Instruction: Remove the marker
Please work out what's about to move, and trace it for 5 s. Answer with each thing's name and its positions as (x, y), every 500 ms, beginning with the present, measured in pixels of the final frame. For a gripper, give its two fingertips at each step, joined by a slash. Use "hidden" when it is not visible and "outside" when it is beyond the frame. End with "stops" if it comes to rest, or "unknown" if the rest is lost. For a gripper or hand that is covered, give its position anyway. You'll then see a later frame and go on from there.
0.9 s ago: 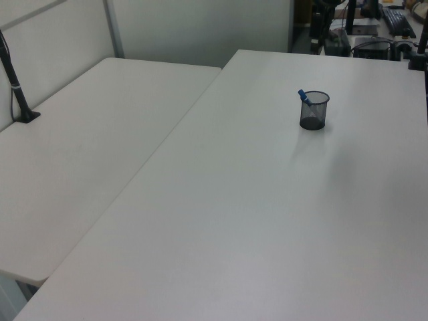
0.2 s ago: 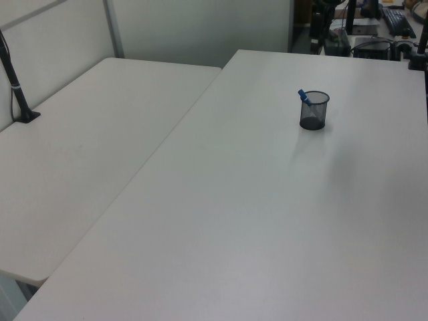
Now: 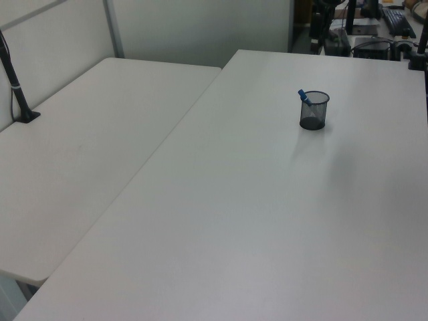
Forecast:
blue and white marker: (311, 106) (311, 106) (311, 106) (311, 106) (311, 106) (312, 104) (316, 88) (321, 83) (320, 115) (307, 164) (301, 172)
gripper: (323, 39)/(314, 51) (327, 35)/(321, 48) (334, 38)/(336, 50) (318, 63)/(319, 77) (309, 84)/(307, 96) (301, 95)/(300, 98) (299, 82)/(299, 85) (314, 60)/(314, 62) (304, 102)/(303, 104) (291, 157)/(290, 159) (280, 169)/(279, 172)

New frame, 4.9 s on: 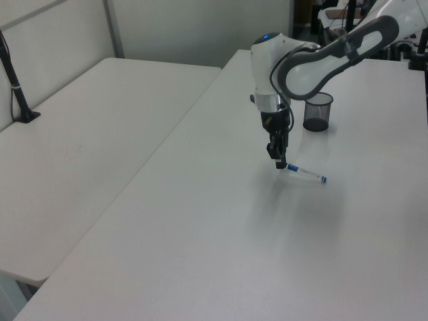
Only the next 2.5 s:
gripper: (283, 166)/(281, 169) (278, 165)/(271, 177) (285, 111)/(274, 127) (316, 56)/(303, 70) (329, 43)/(314, 55) (325, 39)/(313, 51)

